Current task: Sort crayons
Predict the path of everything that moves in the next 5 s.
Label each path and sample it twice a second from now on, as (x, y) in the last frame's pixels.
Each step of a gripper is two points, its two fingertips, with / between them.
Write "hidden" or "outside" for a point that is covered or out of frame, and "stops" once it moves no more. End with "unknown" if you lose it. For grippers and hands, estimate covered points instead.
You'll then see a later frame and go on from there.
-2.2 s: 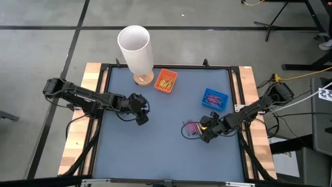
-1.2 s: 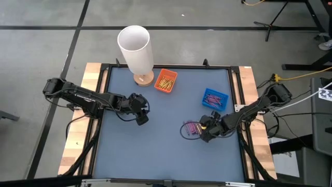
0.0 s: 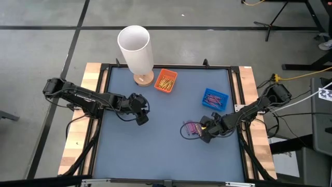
yellow-green crayon: (201, 129) hidden hidden (172, 111) (168, 104) (167, 99) (167, 97) (168, 96) (164, 99) (165, 100) (163, 102)
robot's left gripper: (148, 108)/(150, 111) (149, 107)/(151, 111) (155, 106)/(156, 111) (157, 109)/(158, 114) (162, 106)/(163, 111) (166, 103)/(167, 108) (168, 98)/(168, 102) (168, 97)/(168, 102) (169, 99)/(170, 104) (169, 102)/(169, 104) (169, 102)/(169, 103)
robot's right gripper: (204, 129)/(205, 127) (204, 129)/(204, 128) (197, 126)/(197, 125) (177, 113)/(178, 113) (168, 103)/(168, 102) (166, 97)/(166, 96) (166, 96)/(167, 95) (167, 93)/(168, 92) (163, 96)/(163, 96) stops

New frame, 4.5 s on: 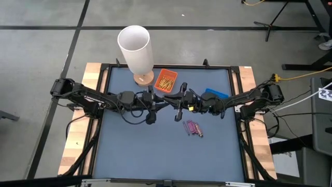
yellow-green crayon: (164, 100) (163, 102) (159, 104) hidden hidden (118, 106) stops
robot's left gripper: (169, 101)/(169, 104) (169, 103)/(169, 103) (168, 105)/(168, 105) (143, 107)/(143, 108) (122, 105)/(122, 105) (114, 102)/(114, 103) (114, 101)/(114, 103) (113, 100)/(115, 104) stops
robot's right gripper: (163, 96)/(163, 96) (163, 97)/(163, 96) (163, 101)/(164, 96) (173, 110)/(174, 104) (177, 112)/(179, 106) (178, 117)/(178, 112) (180, 118)/(180, 112) (188, 120)/(190, 115) (197, 125)/(200, 120) (201, 129)/(205, 125) (200, 131)/(204, 127)

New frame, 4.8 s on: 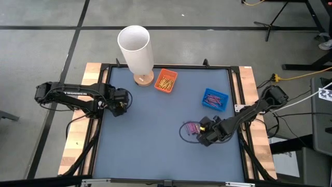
robot's left gripper: (115, 100)/(117, 104) (115, 100)/(117, 104) (116, 100)/(118, 104) (118, 100)/(120, 104) (126, 99)/(128, 103) (141, 100)/(142, 104) (149, 103)/(150, 108) (157, 112)/(158, 116) (170, 118)/(170, 123) (182, 126)/(181, 131) (188, 131)/(187, 136)
robot's right gripper: (200, 131)/(204, 127) (199, 132)/(203, 128) (200, 132)/(203, 128) (201, 130)/(202, 129) (201, 130)/(202, 129) (202, 126)/(203, 125) (213, 107)/(213, 107) (217, 98)/(217, 97) stops

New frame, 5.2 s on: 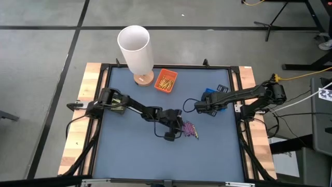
robot's left gripper: (185, 128)/(184, 132) (181, 125)/(180, 129) (180, 126)/(180, 128) (180, 128)/(180, 129) (181, 128)/(181, 129) (185, 129)/(185, 129) (189, 127)/(189, 127) (191, 126)/(191, 126) stops
robot's right gripper: (216, 100)/(218, 96) (216, 100)/(218, 96) (217, 103)/(219, 99) (207, 105)/(209, 101) (195, 117)/(196, 113) (192, 129)/(192, 125) stops

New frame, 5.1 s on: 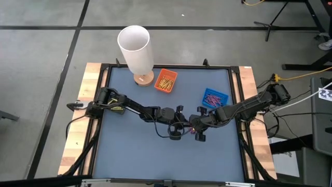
robot's left gripper: (191, 124)/(191, 126) (192, 122)/(191, 127) (191, 122)/(191, 127) (191, 122)/(191, 127) (191, 122)/(191, 127) (191, 122)/(191, 127) (190, 125)/(189, 130) (189, 122)/(188, 126) (187, 121)/(186, 125) (187, 122)/(186, 127) (186, 125)/(185, 129)
robot's right gripper: (193, 127)/(193, 127) (198, 121)/(199, 120) (214, 104)/(214, 103) (217, 101)/(217, 100) (216, 103)/(217, 98) (213, 110)/(214, 105) (198, 123)/(200, 118) (194, 128)/(196, 123) stops

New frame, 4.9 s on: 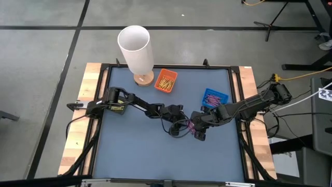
robot's left gripper: (186, 124)/(185, 128) (186, 127)/(185, 131) (185, 129)/(185, 131) (185, 130)/(185, 130) (188, 130)/(188, 130) (191, 129)/(191, 129) (194, 128)/(193, 128) (195, 127)/(195, 127) (195, 126)/(195, 126) (196, 124)/(195, 127) (195, 116)/(194, 122)
robot's right gripper: (194, 128)/(195, 123) (194, 128)/(195, 123) (194, 128)/(195, 123) (194, 129)/(196, 124) (194, 129)/(196, 124) (196, 130)/(197, 125) (201, 129)/(202, 124) (201, 129)/(202, 124) (201, 127)/(201, 126) (202, 127)/(202, 126) (211, 122)/(211, 121)

